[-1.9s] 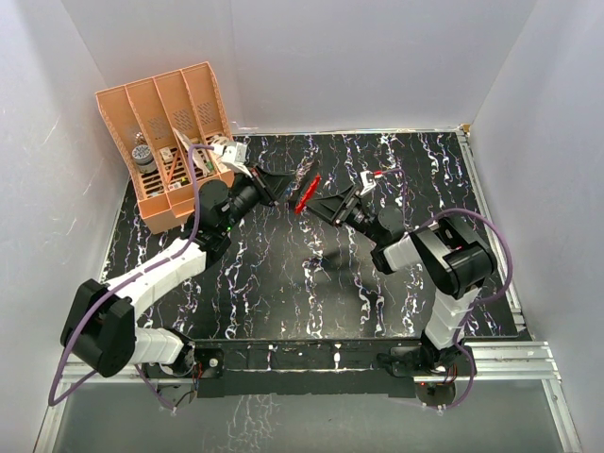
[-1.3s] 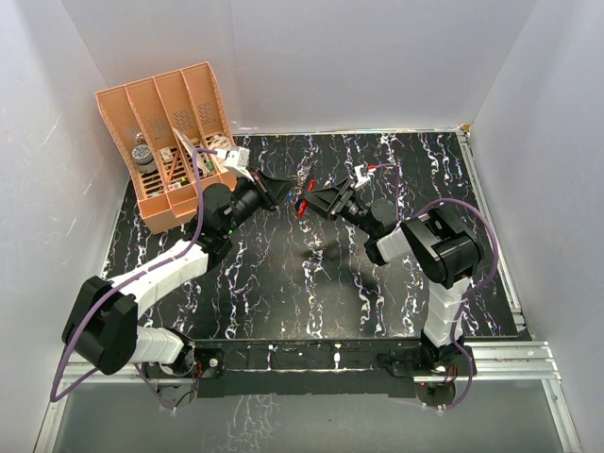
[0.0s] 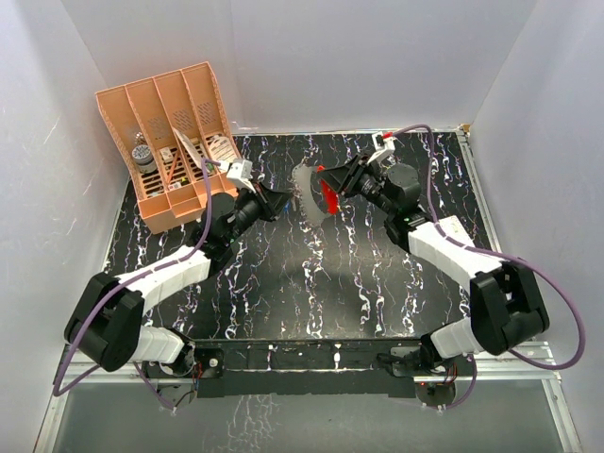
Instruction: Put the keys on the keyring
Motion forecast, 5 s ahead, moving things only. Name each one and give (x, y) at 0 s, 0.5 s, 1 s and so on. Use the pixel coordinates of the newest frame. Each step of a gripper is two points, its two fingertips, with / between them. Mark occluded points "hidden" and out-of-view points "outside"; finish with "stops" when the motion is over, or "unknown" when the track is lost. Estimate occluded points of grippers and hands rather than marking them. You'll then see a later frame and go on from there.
red-handled metal keyring holder: (314, 193) (315, 198) (317, 198) (321, 197) (325, 200) stops
blue-headed key: (287, 205) (288, 210) (290, 210) (293, 213) (297, 217) (303, 213) (308, 211) (309, 214) (309, 213) stops
robot's left gripper: (291, 193)/(292, 193) (290, 199)/(292, 199) (292, 199)/(293, 199) (295, 201)/(297, 201) (301, 204)/(302, 205) (302, 206)/(305, 207) (304, 206)/(307, 207) (305, 204)/(309, 206) (308, 204)/(310, 205) (308, 206)/(309, 206) (302, 205)/(303, 205)

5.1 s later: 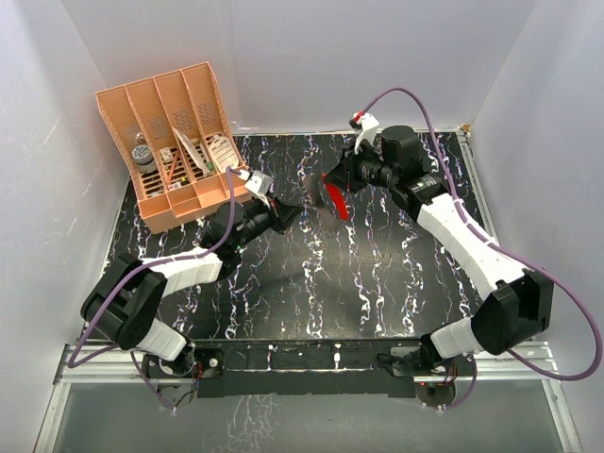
red-handled metal keyring holder: (327, 201) (325, 206) (323, 211) (320, 216) (320, 212) (321, 201) (322, 203) (322, 205) (322, 208) (319, 208) (317, 204)
robot's right gripper: (325, 177)/(327, 176) (319, 186)/(320, 185) (315, 189)/(316, 188) (316, 192)/(318, 191) (316, 189)/(318, 188) (318, 178)/(319, 177) (317, 180)/(319, 179) (316, 180)/(318, 179) (316, 185)/(318, 184) stops

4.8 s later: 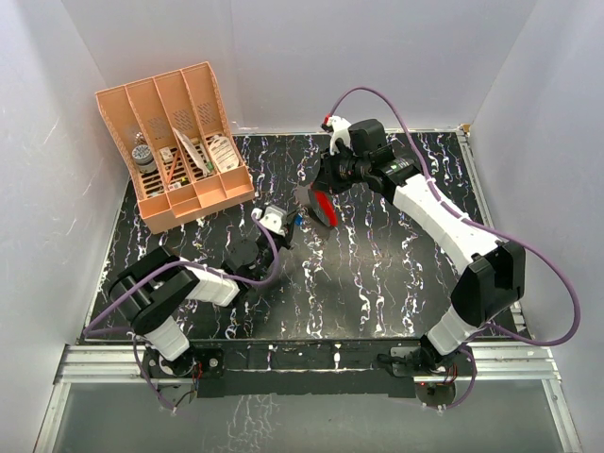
red-handled metal keyring holder: (316, 205) (318, 203) (319, 203) (322, 202) (323, 201) (323, 202) (327, 219) (326, 219) (324, 215) (321, 211) (317, 209)
blue-headed key: (298, 220) (299, 222) (301, 223) (305, 219) (310, 220) (314, 219) (317, 233) (317, 232) (312, 227) (306, 225) (303, 224)
robot's left gripper: (296, 210)/(298, 210) (296, 211)/(297, 212) (297, 214)/(302, 217) (298, 215)/(307, 220) (291, 214)/(298, 219) (297, 222)/(304, 229) (279, 188)/(294, 202) (290, 188)/(307, 207) (290, 189)/(309, 205) (293, 193)/(313, 202) (298, 199)/(318, 204)

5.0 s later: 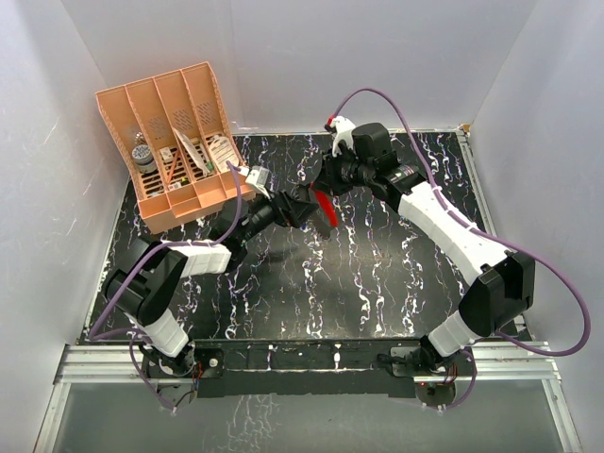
red-handled metal keyring holder: (317, 209) (314, 209) (312, 205) (313, 206) (315, 208) (315, 205) (312, 198) (310, 191) (307, 184) (305, 179) (305, 177)
blue-headed key: (303, 224) (301, 224) (300, 222) (300, 221) (302, 222) (302, 220) (299, 215) (299, 212) (299, 210) (299, 207) (300, 205)
robot's left gripper: (299, 199)/(318, 204) (303, 197)/(319, 200) (308, 195)/(315, 196) (308, 194)/(315, 195) (311, 197)/(318, 198) (311, 194)/(317, 194) (305, 188)/(312, 187) (304, 185)/(311, 183) (304, 185)/(310, 182) (305, 181)/(310, 179) (305, 180)/(310, 177)
robot's right gripper: (313, 186)/(315, 185) (311, 184)/(312, 184) (311, 181)/(313, 181) (310, 181)/(312, 180) (304, 180)/(312, 177) (309, 178)/(323, 172) (317, 195)/(333, 187) (317, 207)/(332, 199) (310, 202)/(321, 195) (308, 197)/(315, 194) (308, 196)/(312, 194)

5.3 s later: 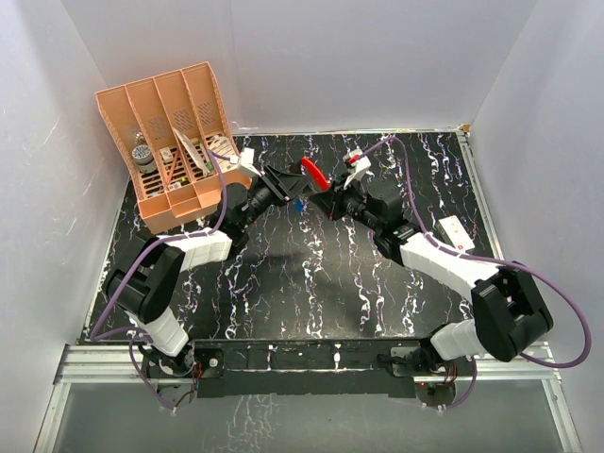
red-handled metal keyring holder: (309, 176) (314, 170) (319, 163) (322, 161) (318, 168) (316, 172) stops
blue-headed key: (298, 204) (305, 196) (313, 188) (315, 186) (311, 192) (307, 196) (306, 198) (305, 199) stops
robot's left gripper: (305, 179)/(310, 176) (293, 175)/(308, 170) (286, 196)/(300, 198) (301, 197)/(315, 205) (303, 193)/(307, 195) (291, 189)/(313, 202) (299, 194)/(319, 207) (305, 193)/(325, 205) (301, 189)/(321, 200) (303, 186)/(315, 193) (304, 187)/(310, 190)
robot's right gripper: (312, 195)/(313, 194) (323, 194)/(325, 194) (330, 176)/(331, 175) (326, 180)/(327, 179) (322, 185)/(323, 185) (320, 187)/(322, 187) stops

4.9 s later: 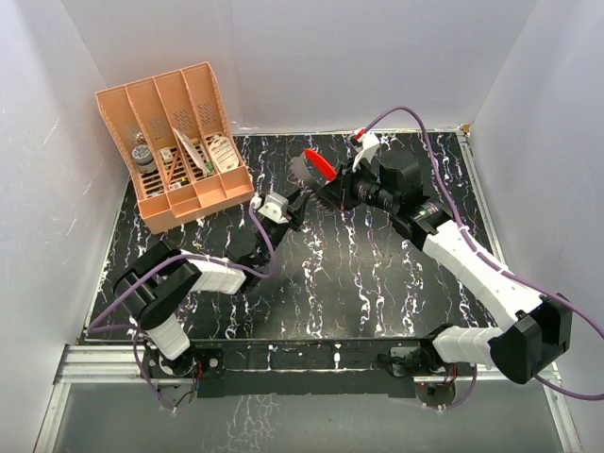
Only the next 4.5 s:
red-handled metal keyring holder: (314, 175) (318, 179) (318, 182) (317, 183) (314, 184) (311, 184) (309, 185) (307, 185) stops
robot's left gripper: (304, 187)/(310, 190) (303, 189)/(307, 191) (303, 190)/(307, 193) (303, 193)/(307, 195) (303, 194)/(308, 196) (305, 197)/(309, 200) (304, 196)/(309, 199) (304, 200)/(308, 202) (298, 199)/(303, 202) (289, 196)/(295, 200)
robot's right gripper: (318, 190)/(319, 189) (323, 197)/(324, 197) (326, 199)/(328, 199) (324, 200)/(326, 199) (322, 200)/(323, 199) (320, 202)/(321, 201) (316, 201)/(317, 200) (314, 203)/(315, 202) (306, 200)/(307, 200) (301, 199)/(302, 198)

